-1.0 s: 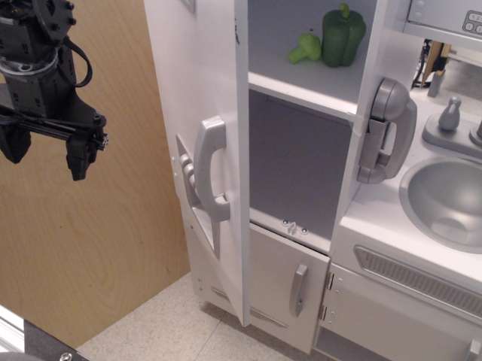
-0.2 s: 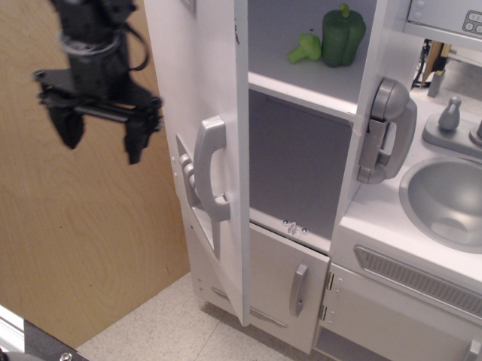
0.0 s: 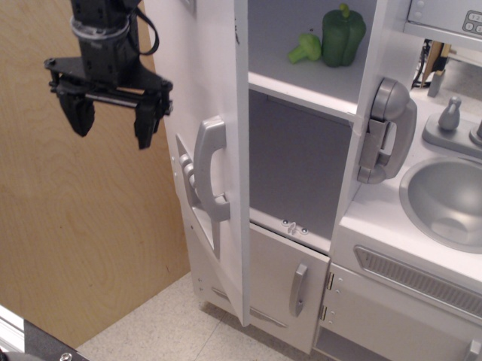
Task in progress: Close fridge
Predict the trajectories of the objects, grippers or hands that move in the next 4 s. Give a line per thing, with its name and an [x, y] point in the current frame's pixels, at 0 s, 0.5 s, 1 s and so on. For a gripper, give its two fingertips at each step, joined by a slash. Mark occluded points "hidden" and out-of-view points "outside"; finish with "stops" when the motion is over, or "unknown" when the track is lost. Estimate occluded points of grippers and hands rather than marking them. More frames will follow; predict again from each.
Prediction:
white fridge door: [206, 135] [214, 135] [233, 131] [242, 127] [251, 123] [258, 119] [261, 117] stops
black gripper: [82, 136]/[144, 149] [118, 113]/[179, 125] [157, 111]/[215, 123] [171, 101]/[229, 110] [186, 91]/[242, 98] [196, 85]/[252, 89] [203, 81]/[259, 83] [205, 86]/[260, 88] [178, 107]/[238, 114]

